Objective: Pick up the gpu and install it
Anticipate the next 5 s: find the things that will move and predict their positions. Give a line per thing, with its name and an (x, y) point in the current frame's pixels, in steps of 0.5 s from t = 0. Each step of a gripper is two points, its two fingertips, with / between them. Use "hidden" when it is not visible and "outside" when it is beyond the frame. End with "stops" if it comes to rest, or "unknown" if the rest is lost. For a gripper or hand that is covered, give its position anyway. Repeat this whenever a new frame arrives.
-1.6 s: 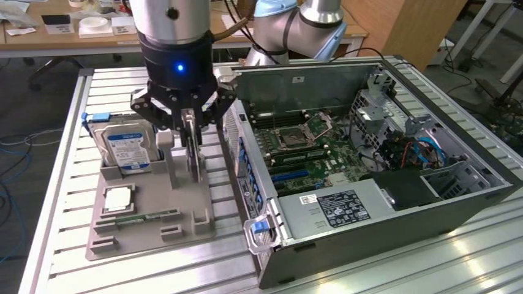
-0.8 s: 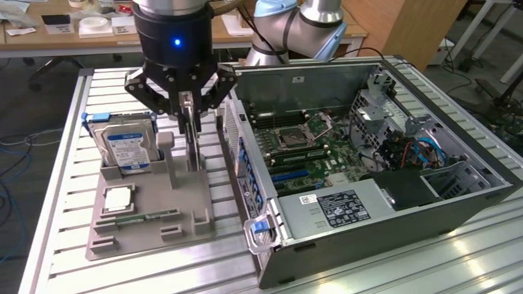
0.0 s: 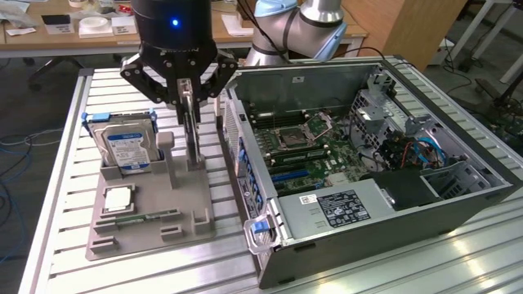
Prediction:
graphics card with metal bracket: (190, 121) (189, 119) (189, 117) (189, 115) (189, 115) (189, 115) (189, 115) (194, 115) (200, 114) (213, 113) (226, 112)
black two-finger robot gripper: (181, 123)/(198, 122) (181, 121)/(198, 120) (181, 120)/(198, 118) (181, 118)/(198, 117) (181, 118)/(198, 117) (181, 118)/(198, 117) (181, 118)/(198, 117) (185, 118)/(202, 116) (191, 117)/(208, 115) (203, 116)/(220, 114) (216, 115)/(232, 113)

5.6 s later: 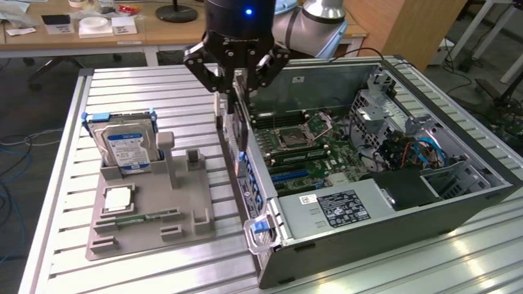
graphics card with metal bracket: (241, 109) (255, 108) (270, 106) (285, 104) (299, 102) (310, 100) (322, 98) (335, 96) (347, 94) (357, 91) (368, 89)
black two-finger robot gripper: (231, 113)/(248, 111) (246, 111)/(262, 110) (260, 110)/(276, 108) (276, 108)/(291, 106) (291, 107)/(307, 104) (304, 105)/(319, 103) (319, 103)/(333, 101) (333, 102)/(347, 99) (347, 100)/(360, 97) (358, 99)/(370, 96) (368, 98)/(380, 94)

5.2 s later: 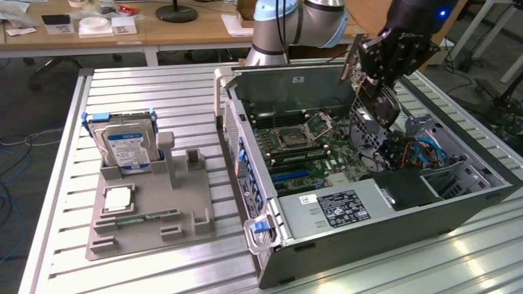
black two-finger robot gripper: (373, 97)/(384, 94) (377, 96)/(388, 93) (381, 96)/(391, 92) stops

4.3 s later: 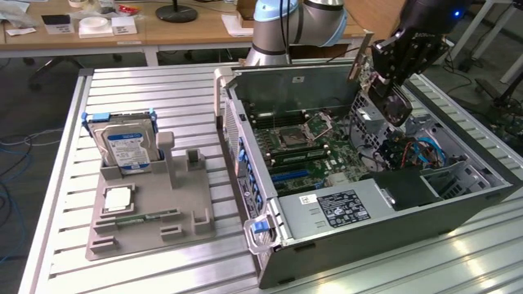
graphics card with metal bracket: (382, 85) (380, 85) (379, 86) (377, 86) (376, 87) (375, 87) (374, 87) stops

